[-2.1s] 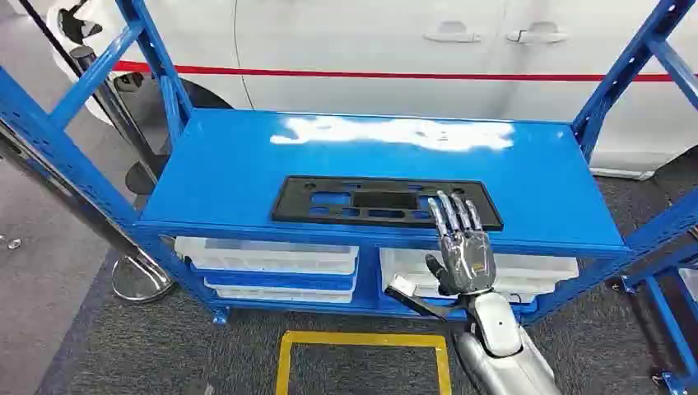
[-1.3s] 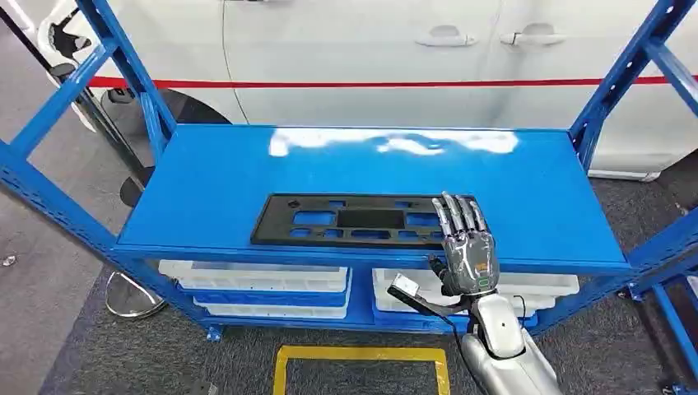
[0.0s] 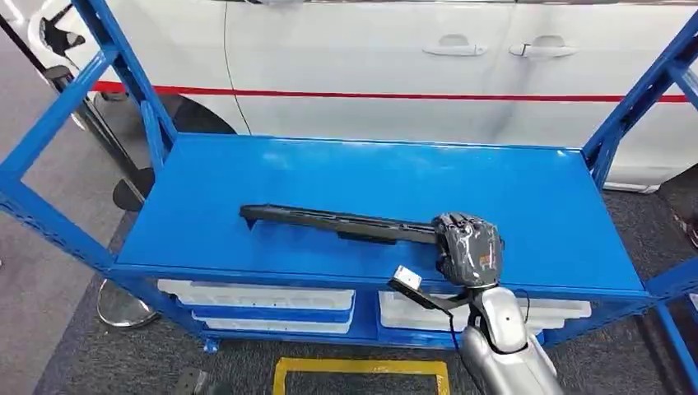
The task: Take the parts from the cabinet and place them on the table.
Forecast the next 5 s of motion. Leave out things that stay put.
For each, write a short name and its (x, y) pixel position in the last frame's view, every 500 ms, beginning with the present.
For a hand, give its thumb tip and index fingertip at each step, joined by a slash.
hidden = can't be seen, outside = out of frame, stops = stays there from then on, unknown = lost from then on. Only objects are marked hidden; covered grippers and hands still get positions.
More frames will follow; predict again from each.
black plastic license plate bracket: (358, 227) (355, 243) (387, 249) (391, 256) (385, 263) (381, 270) (377, 279) stops
right robot hand: (442, 239)/(438, 222) (450, 233)/(446, 207) (499, 206)/(498, 180) (513, 204)/(514, 176) (515, 208)/(519, 180) (516, 213)/(521, 184) (513, 215)/(516, 189) (513, 219)/(516, 192) (512, 219)/(514, 194) (512, 219)/(515, 194) (508, 222)/(508, 198)

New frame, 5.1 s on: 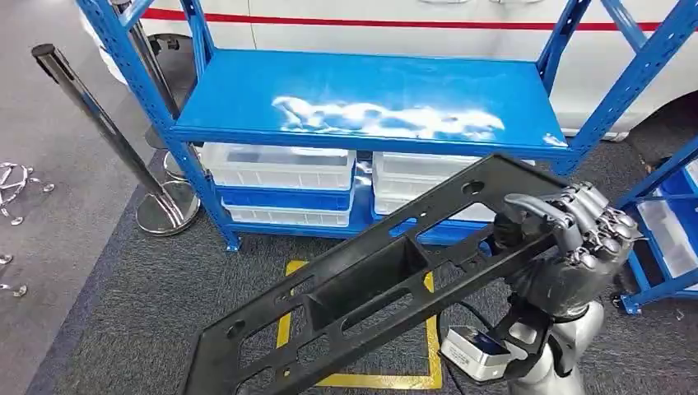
black plastic license plate bracket: (377, 282) (384, 277) (404, 275) (421, 271) (428, 268) (436, 264) (445, 255) (446, 257) (448, 267) (453, 277) (458, 286)
right robot hand: (507, 223)/(506, 199) (515, 222)/(516, 196) (544, 224)/(549, 201) (565, 227)/(574, 204) (578, 228)/(590, 205) (594, 230)/(608, 208) (606, 228)/(622, 205) (613, 222)/(629, 198) (609, 223)/(623, 200) (609, 233)/(620, 210) (620, 248)/(634, 224)

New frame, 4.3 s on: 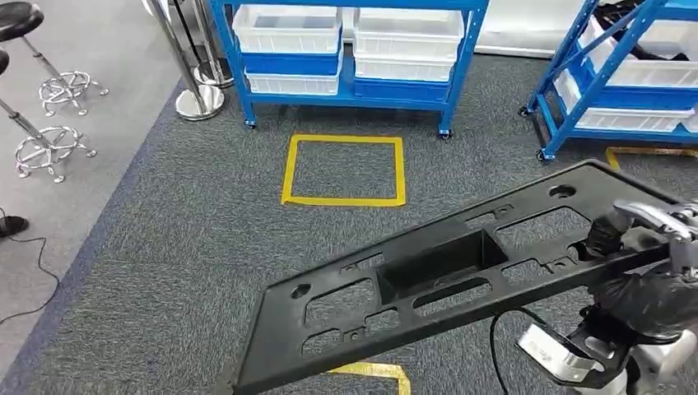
black plastic license plate bracket: (452, 274) (456, 282) (461, 291) (465, 296) (467, 298) (467, 304) (464, 306) (459, 302) (453, 294) (464, 276) (473, 264)
right robot hand: (604, 227)/(615, 204) (616, 242)/(629, 218) (627, 256)/(642, 233) (638, 269)/(656, 245) (650, 278)/(670, 253) (659, 290)/(684, 268) (652, 295)/(676, 273) (646, 291)/(670, 265) (638, 279)/(659, 254) (653, 262)/(675, 237) (660, 249)/(682, 223)

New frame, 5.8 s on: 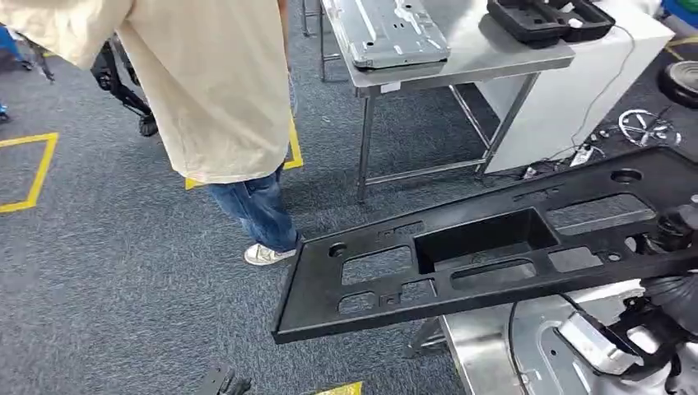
black plastic license plate bracket: (487, 244) (501, 238) (516, 233) (528, 229) (543, 220) (573, 196) (609, 162) (646, 129) (674, 119) (669, 117) (624, 141)
right robot hand: (673, 227)/(694, 201) (681, 224)/(696, 202) (691, 225)/(696, 205) outside outside outside outside outside outside outside outside

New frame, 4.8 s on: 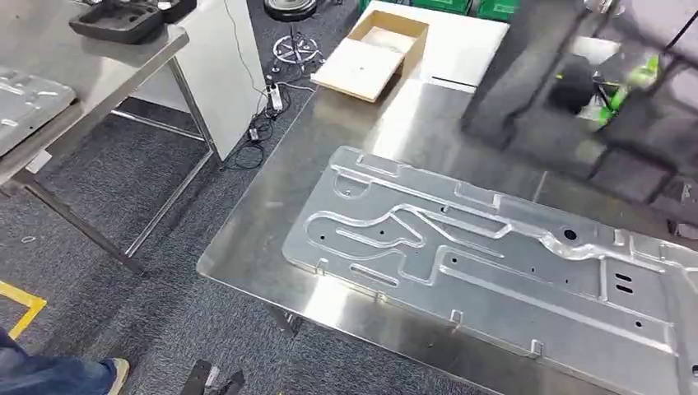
black plastic license plate bracket: (646, 120) (591, 172) (578, 180) (575, 177) (584, 182) (636, 204) (675, 249) (681, 282) (694, 295) hidden hidden
right robot hand: outside outside outside (574, 212)/(659, 107) (527, 261)/(592, 156) (447, 256)/(499, 153) (419, 247)/(460, 147) (407, 241)/(445, 140) (401, 241)/(434, 139) (399, 234)/(434, 131) (394, 234)/(428, 129)

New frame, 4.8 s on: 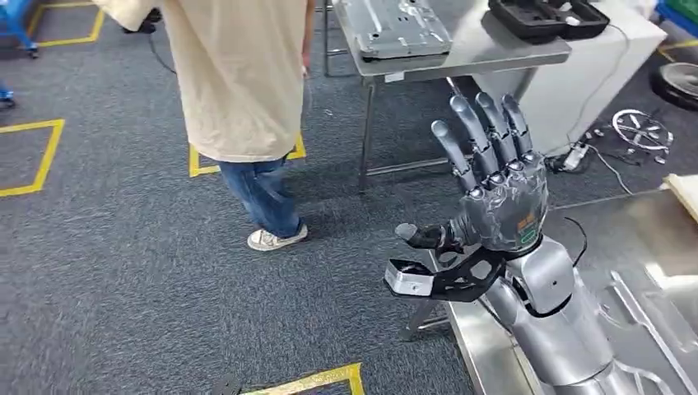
right robot hand: (398, 230)/(436, 125) (387, 240)/(415, 134) (374, 253)/(395, 146) (369, 255)/(387, 152) (364, 248)/(384, 142) (364, 242)/(386, 139) (364, 242)/(383, 140) (365, 249)/(380, 148) (366, 262)/(377, 175) (366, 275)/(374, 201) (366, 286)/(372, 223)

